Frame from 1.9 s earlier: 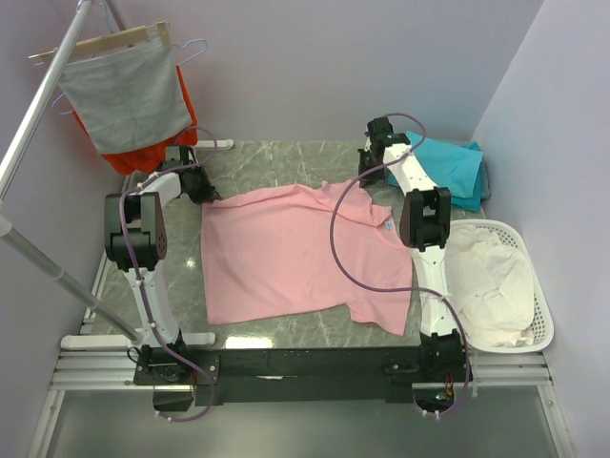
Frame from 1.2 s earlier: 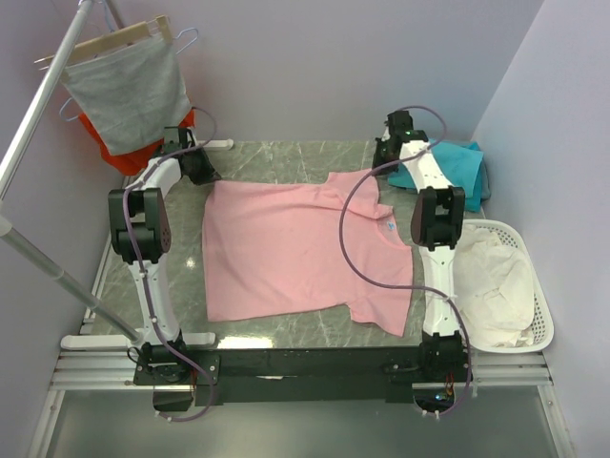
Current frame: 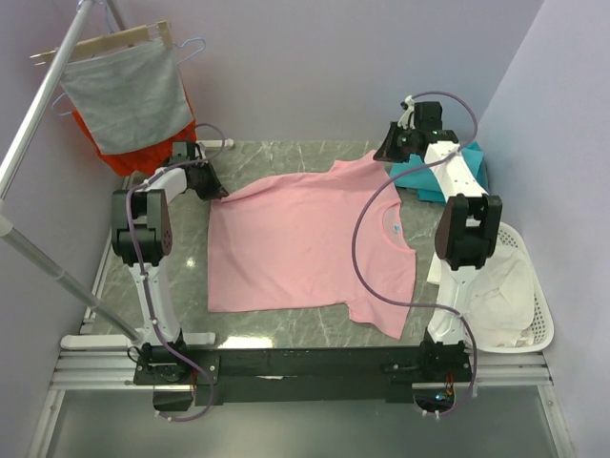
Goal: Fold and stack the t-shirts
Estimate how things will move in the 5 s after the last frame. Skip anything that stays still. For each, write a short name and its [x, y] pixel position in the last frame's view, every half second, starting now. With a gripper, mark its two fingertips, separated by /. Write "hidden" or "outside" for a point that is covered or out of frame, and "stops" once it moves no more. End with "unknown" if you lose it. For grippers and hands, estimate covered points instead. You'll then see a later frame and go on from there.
pink t-shirt: [311, 241] [311, 250] [312, 256] [308, 257] [308, 257] [308, 257] [308, 258] [308, 258] [308, 258] [308, 260] [307, 266]
robot's left gripper: [228, 195]/[228, 195] [224, 201]/[224, 201] [221, 217]/[222, 216] [208, 215]/[232, 201] [234, 206]/[259, 195] [239, 212]/[263, 202] [241, 218]/[266, 207] stops
robot's right gripper: [375, 158]/[375, 158] [379, 195]/[379, 195] [384, 218]/[384, 218] [378, 207]/[390, 211] [339, 200]/[349, 202] [334, 215]/[343, 216] [338, 254]/[348, 254] [332, 219]/[341, 219] [334, 220]/[343, 219] [338, 230]/[346, 230] [338, 240]/[346, 240]

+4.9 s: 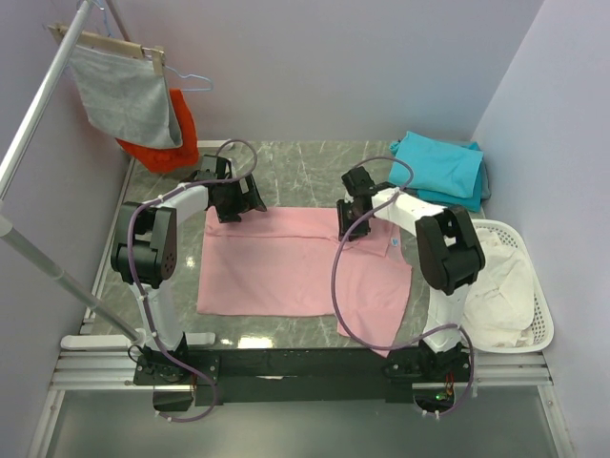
pink t-shirt: [307, 266] [307, 266] [307, 266] [307, 266] [307, 267] [306, 268] [306, 268] [303, 254] [300, 241] stops
robot's left gripper: [242, 219]/[266, 209] [243, 220]/[267, 210] [243, 220]/[267, 210] [243, 220]/[267, 210] [244, 221]/[268, 211] [244, 221]/[268, 211] [240, 222]/[265, 213] [234, 218]/[259, 208] [227, 205]/[252, 194] [207, 224]/[233, 211] [201, 271]/[223, 253]
robot's right gripper: [340, 239]/[348, 239] [329, 255]/[337, 255] [341, 227]/[350, 227] [350, 235]/[359, 236] [350, 249]/[359, 250] [346, 256]/[356, 256] [359, 232]/[369, 233] [353, 218]/[363, 220] [347, 198]/[359, 199] [366, 218]/[384, 222] [365, 270]/[382, 275]

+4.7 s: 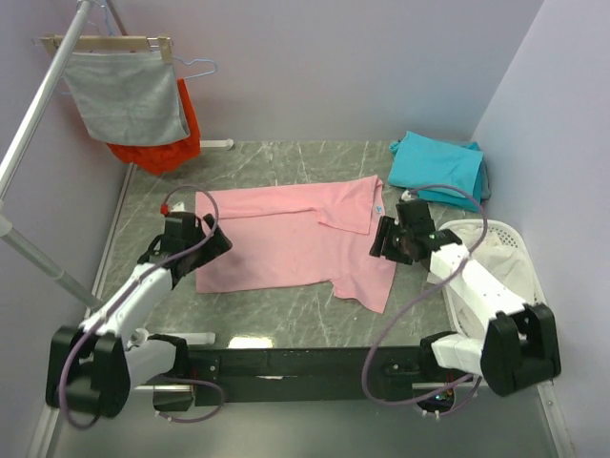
robot's left gripper: [204, 258]/[230, 242] [198, 285]/[218, 264] [200, 292]/[212, 279] [208, 292]/[208, 291] [211, 292]/[211, 292] [211, 293]/[211, 293] [201, 291]/[215, 278] [195, 298]/[206, 286] [200, 291]/[200, 291] [198, 276]/[198, 276] [192, 263]/[192, 263]
robot's right gripper: [371, 252]/[388, 257] [363, 280]/[380, 285] [365, 280]/[382, 286] [374, 291]/[389, 298] [374, 304]/[386, 310] [381, 303]/[381, 303] [380, 286]/[380, 286] [377, 287]/[378, 288] [377, 284]/[377, 284] [382, 269]/[382, 269] [387, 248]/[387, 248]

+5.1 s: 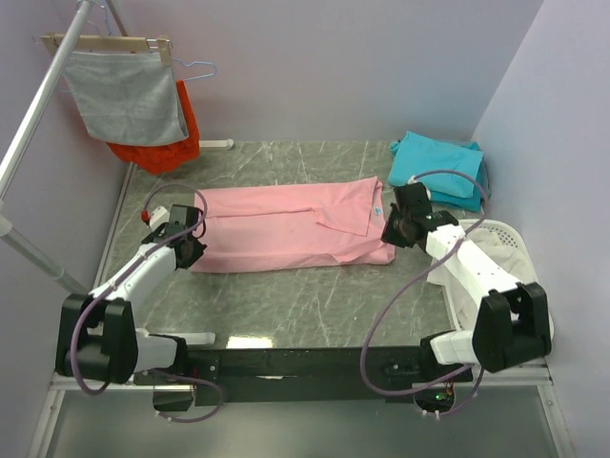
robot's left gripper: [193, 256]/[193, 256] [199, 235]/[199, 235] [186, 244]/[210, 224] [194, 236]/[218, 217] [196, 240]/[221, 222] [196, 240]/[222, 223] [197, 244]/[223, 227] [197, 244]/[223, 227] [200, 243]/[225, 227] [201, 240]/[227, 224] [203, 236]/[229, 221]
robot's right gripper: [386, 240]/[386, 240] [378, 219]/[378, 219] [369, 196]/[387, 202] [342, 230]/[359, 236] [333, 233]/[349, 239] [333, 232]/[341, 235] [329, 215]/[329, 215] [332, 201]/[350, 204] [342, 232]/[359, 235] [333, 224]/[349, 226] [326, 212]/[341, 213]

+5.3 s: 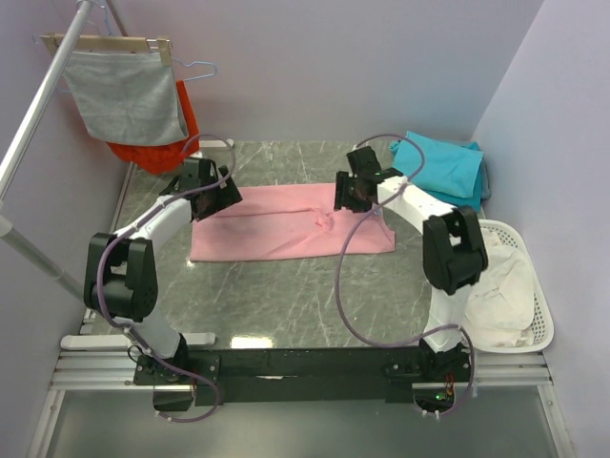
pink t-shirt: [293, 220] [293, 220] [293, 231] [294, 241] [293, 250] [289, 255] [287, 256] [286, 247] stops
robot's left gripper: [213, 212]/[240, 199] [228, 206]/[253, 195] [232, 215]/[257, 204] [243, 243]/[269, 234] [251, 280]/[282, 275] [299, 187]/[327, 188] [326, 207]/[346, 209] [307, 182]/[325, 180] [301, 177]/[321, 173] [297, 177]/[318, 171] [280, 179]/[304, 171]
robot's right gripper: [336, 209]/[353, 211] [350, 217]/[367, 219] [340, 213]/[356, 216] [326, 198]/[342, 199] [318, 178]/[335, 178] [354, 179]/[375, 181] [334, 228]/[353, 228] [287, 278]/[303, 275] [277, 308]/[293, 304] [285, 325]/[300, 319] [303, 324]/[321, 318]

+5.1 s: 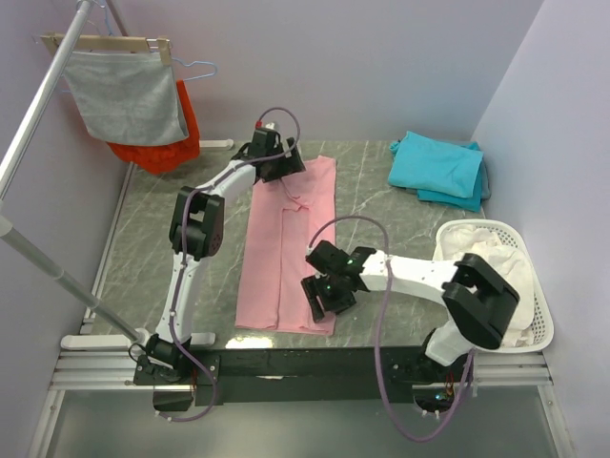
pink t-shirt: [290, 247] [290, 247] [290, 247] [290, 247] [290, 247] [290, 247] [292, 248] [293, 249] [294, 249] [294, 241] [294, 230]
robot's left gripper: [281, 177]/[305, 169] [285, 160]/[310, 155] [249, 254]/[278, 248] [229, 299]/[256, 286] [224, 324]/[253, 308] [232, 323]/[244, 317] [244, 325]/[244, 325] [243, 331]/[260, 323] [250, 329]/[250, 329] [253, 308]/[253, 308] [245, 274]/[245, 274]
robot's right gripper: [314, 320]/[334, 312] [347, 240]/[370, 240] [343, 266]/[363, 266] [327, 310]/[345, 309] [323, 322]/[341, 324] [322, 325]/[327, 326] [333, 325]/[333, 325] [330, 323]/[345, 324] [335, 326]/[335, 326] [328, 305]/[328, 305] [333, 268]/[333, 268]

